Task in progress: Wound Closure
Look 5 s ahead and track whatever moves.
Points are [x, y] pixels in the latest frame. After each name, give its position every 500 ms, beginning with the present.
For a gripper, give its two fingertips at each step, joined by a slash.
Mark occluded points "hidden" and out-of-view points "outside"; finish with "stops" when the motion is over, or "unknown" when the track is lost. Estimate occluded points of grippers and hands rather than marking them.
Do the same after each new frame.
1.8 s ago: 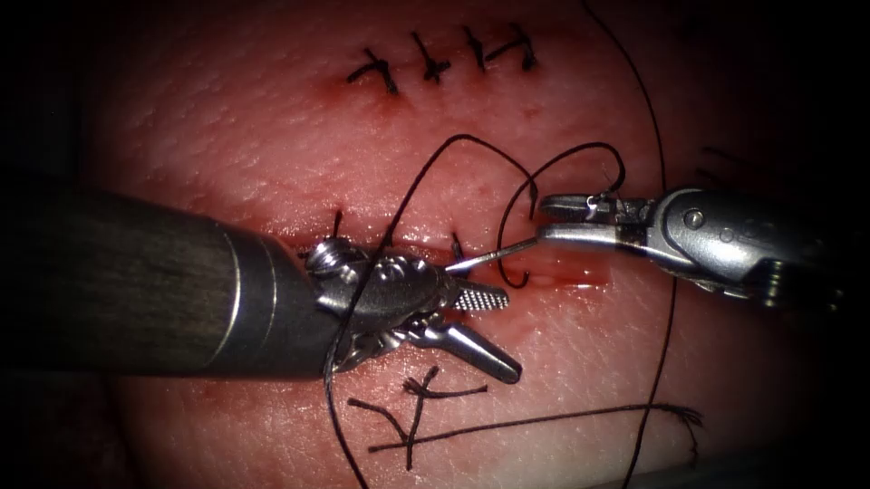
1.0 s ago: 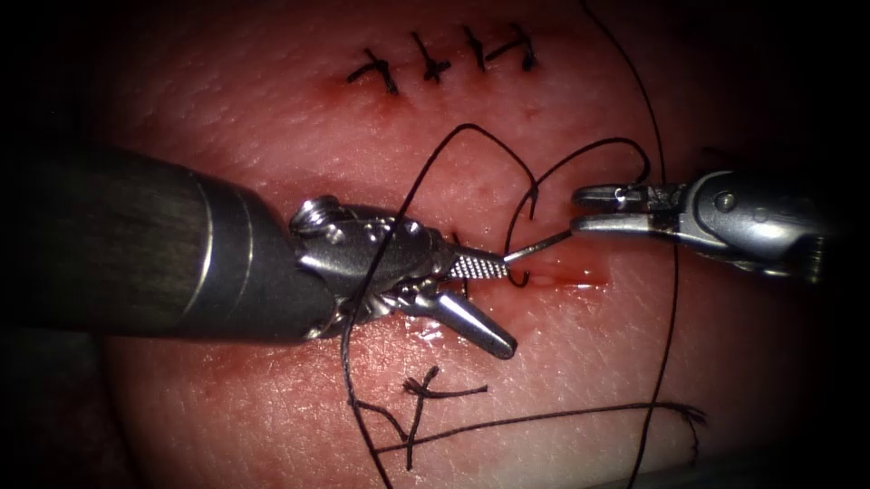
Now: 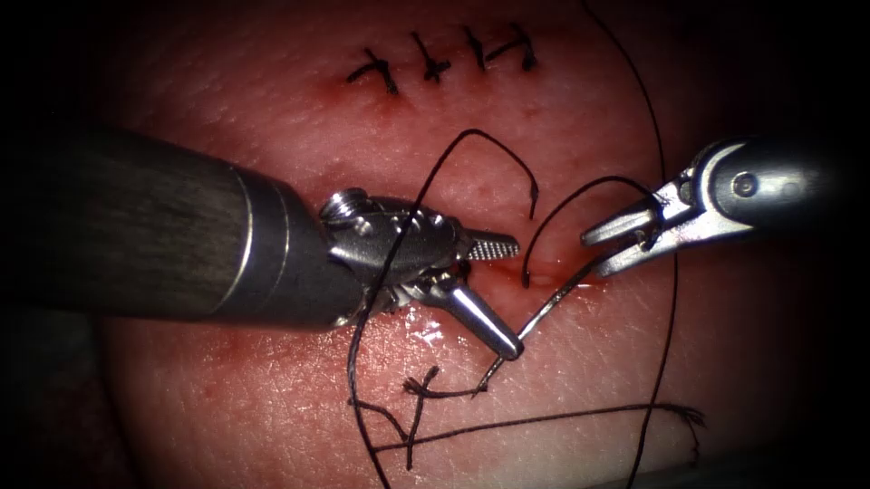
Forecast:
curved suture needle: [555, 297] [555, 295] [540, 292] [531, 287] [542, 280] [565, 278] [568, 283] [571, 285] [574, 289] [609, 284] [662, 274]
black suture thread: [525, 264] [525, 268] [524, 268] [523, 267] [528, 264] [538, 264] stops
left gripper: [518, 249]/[518, 353] [530, 278]/[529, 367] [547, 306]/[544, 350] [558, 316]/[555, 334] [573, 304]/[570, 322] [594, 304]/[594, 321] [600, 312]/[598, 327] [602, 316]/[601, 331] [604, 322]/[604, 338] [576, 288]/[590, 353] [531, 307]/[529, 390]
right gripper: [583, 239]/[595, 269] [578, 247]/[595, 276] [559, 251]/[578, 282] [551, 231]/[576, 292] [574, 202]/[587, 303] [627, 205]/[600, 287] [608, 187]/[582, 262] [568, 204]/[555, 247] [563, 213]/[557, 246] [600, 206]/[595, 231] [652, 200]/[648, 221]

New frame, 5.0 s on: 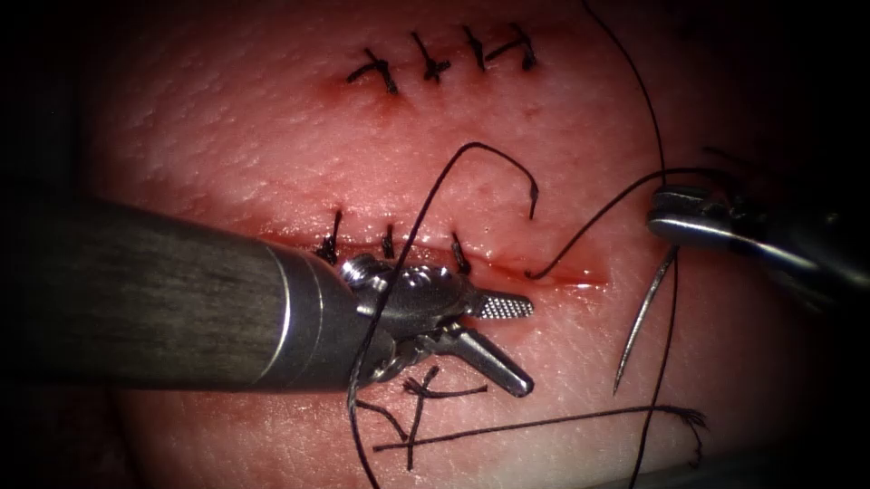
curved suture needle: [662, 274] [733, 274] [766, 268] [748, 267] [728, 266] [718, 265] [699, 268] [666, 269] [630, 269] [593, 252] [558, 223]
black suture thread: [541, 261] [557, 264] [566, 262] [562, 264] [554, 265] [545, 259] [534, 249] [524, 250] [515, 254] [501, 257] [483, 257]
left gripper: [531, 307]/[529, 390] [518, 308]/[508, 388] [525, 306]/[527, 369] [528, 296]/[530, 328] [534, 283]/[533, 295] [536, 268]/[535, 278] [528, 248]/[525, 258] [516, 248]/[512, 264] [503, 253]/[498, 275] [493, 256]/[488, 285] [488, 258]/[486, 288]
right gripper: [652, 200]/[648, 221] [731, 200]/[726, 221] [769, 187]/[764, 208] [753, 179]/[749, 201] [734, 174]/[730, 198] [721, 177]/[717, 202] [697, 188]/[692, 214] [662, 190]/[656, 217] [624, 190]/[617, 218] [580, 175]/[572, 203] [540, 150]/[532, 179]

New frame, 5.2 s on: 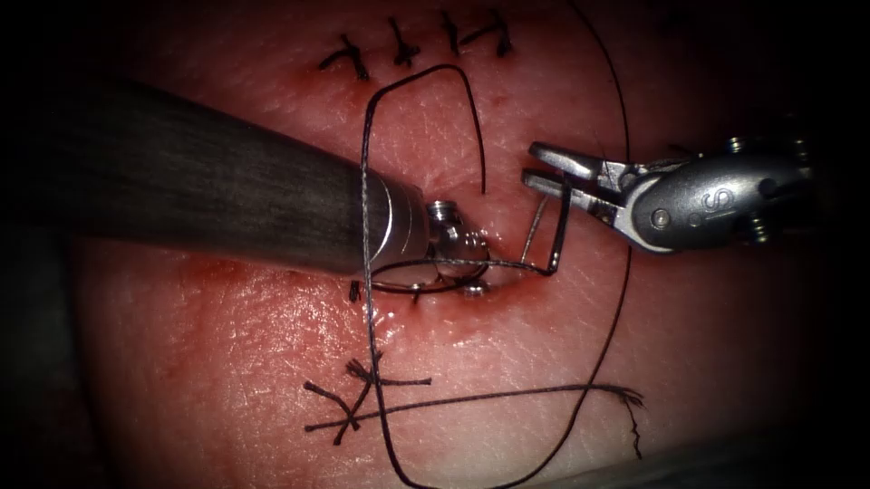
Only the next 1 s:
curved suture needle: [548, 221] [525, 231] [487, 276]
right gripper: [530, 148]/[523, 177] [508, 164]/[502, 192] [468, 211]/[461, 238]

